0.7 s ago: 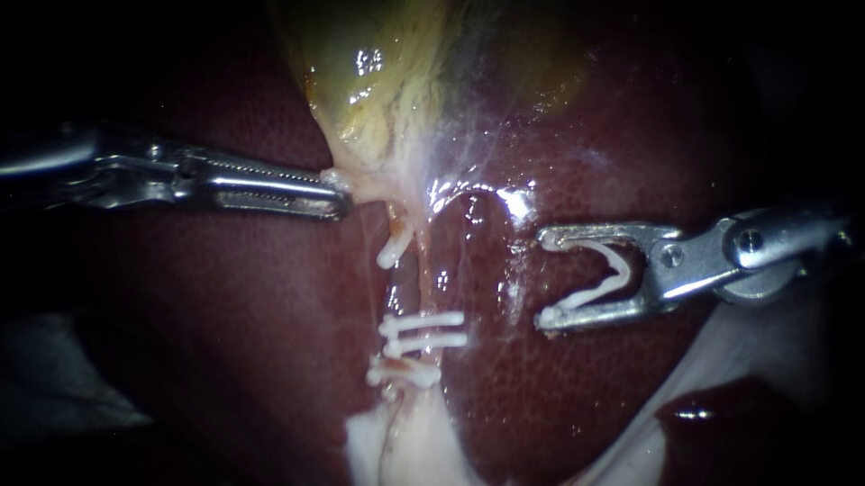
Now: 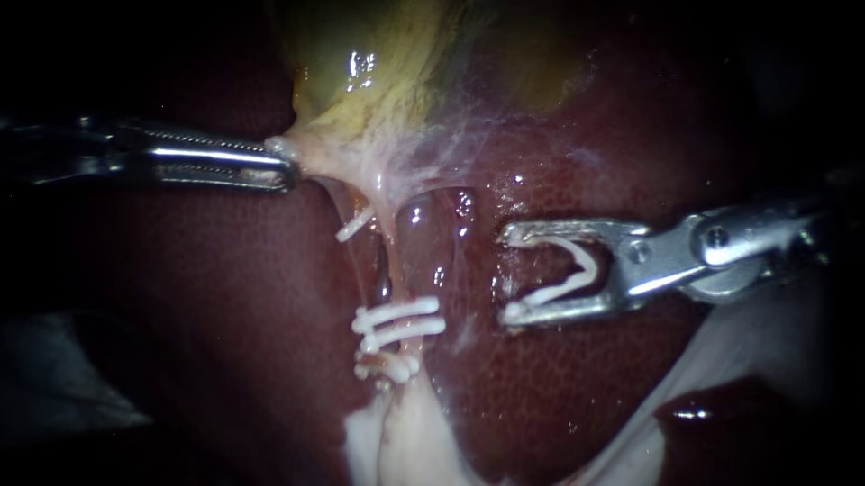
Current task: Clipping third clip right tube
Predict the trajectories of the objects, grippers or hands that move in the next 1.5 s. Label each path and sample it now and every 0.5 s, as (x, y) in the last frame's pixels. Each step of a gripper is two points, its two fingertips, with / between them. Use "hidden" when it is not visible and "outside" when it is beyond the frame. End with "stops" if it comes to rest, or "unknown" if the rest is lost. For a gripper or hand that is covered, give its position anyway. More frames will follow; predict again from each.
white surgical clip: (557, 273) (454, 250) (414, 257) (387, 269)
right gripper: (503, 234)/(501, 316) (414, 217)/(401, 285) (376, 227)/(365, 290) (338, 246)/(341, 300)

